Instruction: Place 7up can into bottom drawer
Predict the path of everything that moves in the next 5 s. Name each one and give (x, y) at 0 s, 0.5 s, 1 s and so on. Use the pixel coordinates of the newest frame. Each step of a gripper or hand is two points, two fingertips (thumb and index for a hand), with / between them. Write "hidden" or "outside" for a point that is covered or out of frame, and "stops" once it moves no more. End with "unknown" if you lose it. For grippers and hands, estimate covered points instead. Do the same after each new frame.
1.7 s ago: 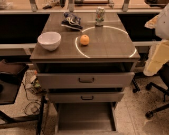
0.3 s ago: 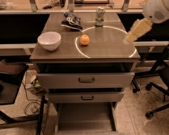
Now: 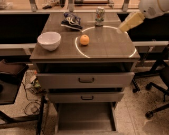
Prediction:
robot gripper with yellow fingers: (119, 31)/(121, 27) (112, 26)/(115, 22) (106, 22)/(109, 18) (101, 18)/(105, 15) (99, 17)/(102, 13) (97, 16)/(101, 12) (96, 15)/(100, 11) (95, 15)/(99, 11) (94, 15)/(98, 11) (93, 15)/(98, 11) (92, 16)/(97, 11)

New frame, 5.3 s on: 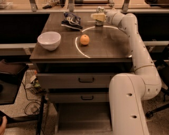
7up soda can: (100, 16) (100, 16) (100, 16) (100, 16) (100, 16) (101, 14) (103, 11) (108, 9) (114, 11) (120, 12) (125, 14)
robot gripper with yellow fingers: (92, 16)/(97, 12) (92, 15)/(97, 11) (94, 14)/(99, 11) (96, 13)/(102, 10) (96, 13)/(102, 10) (96, 12)/(102, 9) (98, 9)/(105, 5) (103, 6)/(110, 2) (109, 8)/(117, 3) (115, 10)/(123, 4) (119, 13)/(129, 6)
human hand: (4, 117)/(1, 118) (2, 121)/(0, 121) (1, 122)/(0, 122) (2, 123)/(0, 123) outside outside outside outside outside outside outside

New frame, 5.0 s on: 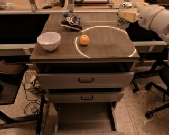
7up soda can: (125, 14) (129, 21) (132, 35) (139, 56) (139, 68) (138, 81) (137, 101) (132, 110) (127, 113) (120, 116) (107, 118)
robot gripper with yellow fingers: (119, 13)/(129, 6) (123, 20)/(134, 13) (126, 35)/(137, 26) (134, 57)/(144, 47) (134, 69)/(144, 59) (133, 83)/(142, 72) (133, 104)/(139, 93) (129, 114)/(135, 102) (125, 118)/(130, 105) (117, 120)/(123, 108) (105, 122)/(110, 110)

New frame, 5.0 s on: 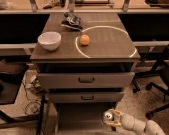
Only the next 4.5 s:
7up soda can: (107, 118) (100, 119) (94, 119) (94, 118) (93, 115) (94, 114) (93, 115) (93, 117) stops
robot gripper with yellow fingers: (105, 122)/(110, 110) (97, 123)/(102, 111) (92, 122)/(96, 111) (91, 121)/(95, 110) (91, 119)/(94, 109) (92, 118)/(95, 108) (92, 119)/(94, 109) (91, 121)/(94, 111) stops

